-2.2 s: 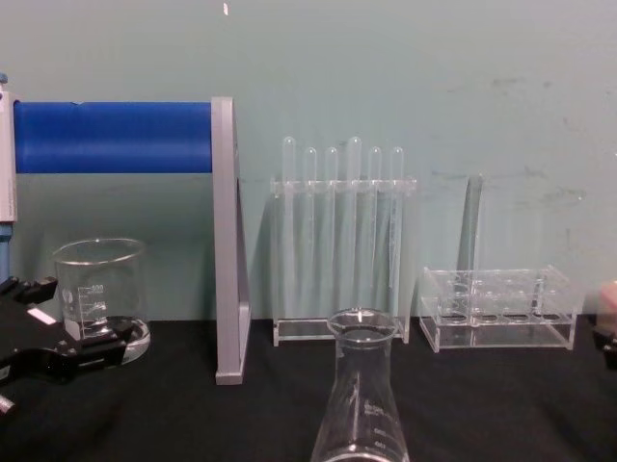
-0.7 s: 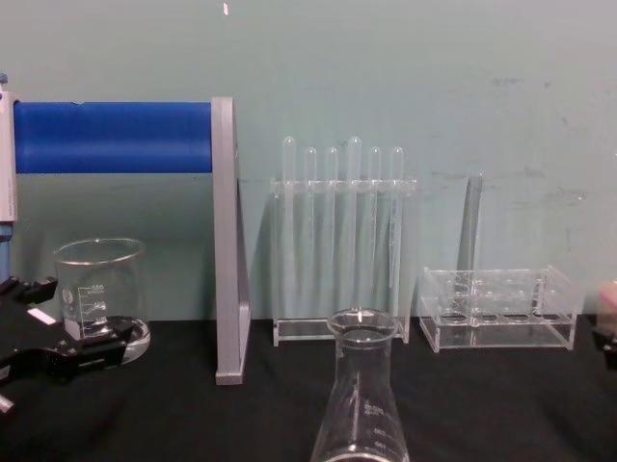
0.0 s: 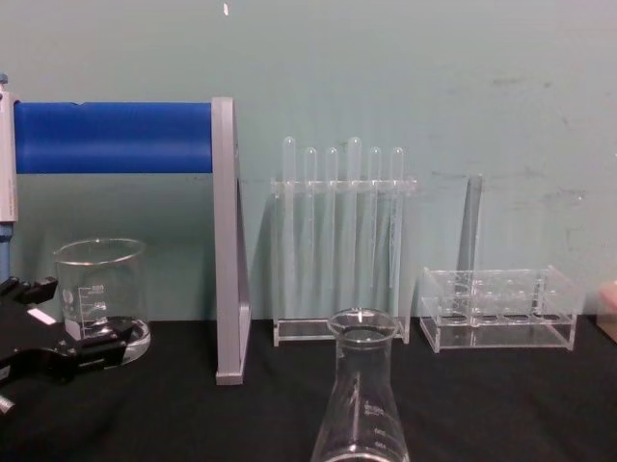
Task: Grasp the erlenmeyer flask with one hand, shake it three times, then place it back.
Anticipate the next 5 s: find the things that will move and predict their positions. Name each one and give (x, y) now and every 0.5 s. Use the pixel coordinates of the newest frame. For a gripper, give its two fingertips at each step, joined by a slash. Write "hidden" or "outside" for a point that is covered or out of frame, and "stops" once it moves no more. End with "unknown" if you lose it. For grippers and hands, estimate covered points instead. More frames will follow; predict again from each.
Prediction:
robot's right gripper: outside (607, 322)/outside (530, 361)/(579, 302) (447, 408)/(491, 344) (377, 401)/(423, 344) (338, 389)/(387, 336) (320, 382)/(371, 332) (321, 383)/(372, 332) (322, 383)/(373, 333) (328, 373)/(363, 338) (335, 366)/(358, 344)

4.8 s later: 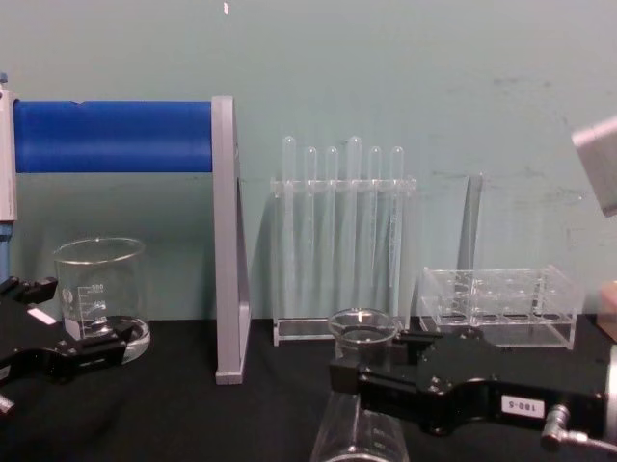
glass erlenmeyer flask: (361, 419) (361, 419) (393, 373) (433, 316) (552, 275) (602, 269) (468, 282) (439, 283) (446, 280) (447, 285) (449, 290)
robot's right gripper: (335, 366)/(358, 344) (335, 366)/(358, 344) (336, 339)/(360, 318) (396, 239)/(426, 229) (554, 188)/(590, 184) (608, 190)/outside (480, 197)/(515, 189) (312, 217)/(347, 204) (431, 199)/(466, 190) outside (569, 195)/(606, 188)

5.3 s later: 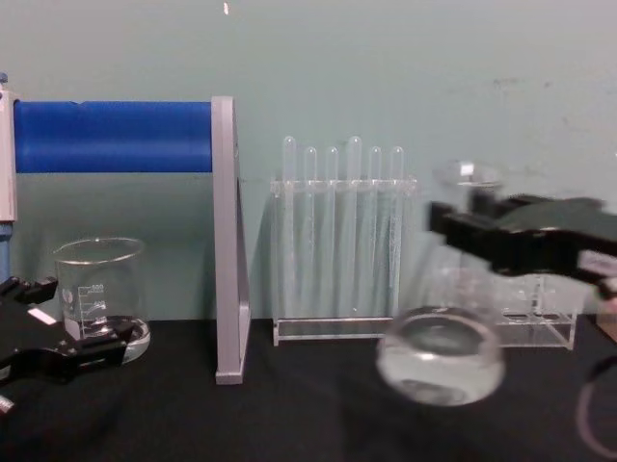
glass erlenmeyer flask: (449, 294) (381, 302) (498, 279) (589, 265) (595, 264) (554, 265) (512, 265) (558, 262) (611, 264) (489, 280) (411, 291)
robot's right gripper: (439, 211)/(474, 201) (327, 224)/(363, 210) (482, 193)/(518, 185) outside (568, 186)/(604, 179) (363, 206)/(397, 194) (378, 202)/(412, 191) (554, 180)/(590, 174) outside (483, 197)/(518, 189) (388, 209)/(422, 199)

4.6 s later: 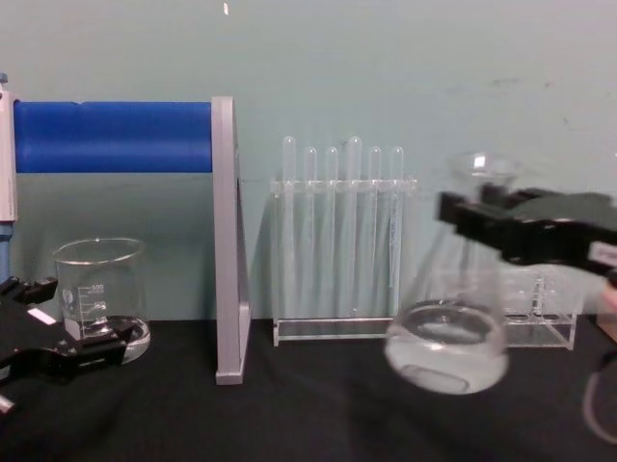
glass erlenmeyer flask: (458, 284) (399, 293) (393, 326) (388, 358) (385, 389) (378, 403) (372, 410) (369, 412) stops
robot's right gripper: (448, 201)/(482, 193) (385, 210)/(419, 200) (381, 229)/(413, 218) (369, 275)/(399, 261) (365, 319)/(393, 302) (354, 340)/(380, 322) (348, 349)/(374, 329) (344, 354)/(369, 335) (345, 357)/(371, 339) stops

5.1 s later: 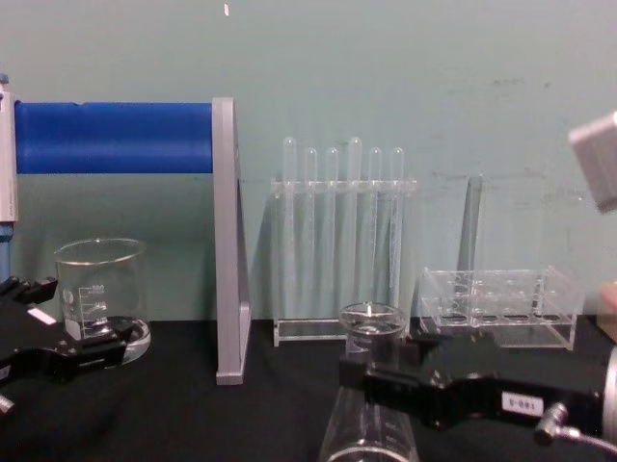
robot's right gripper: (346, 360)/(372, 341) (333, 373)/(386, 334) (331, 373)/(387, 331) (338, 383)/(394, 338) (410, 412)/(465, 361) (516, 373)/(580, 338) (508, 315)/(583, 295) (478, 334)/(551, 317) (471, 353)/(543, 335) stops

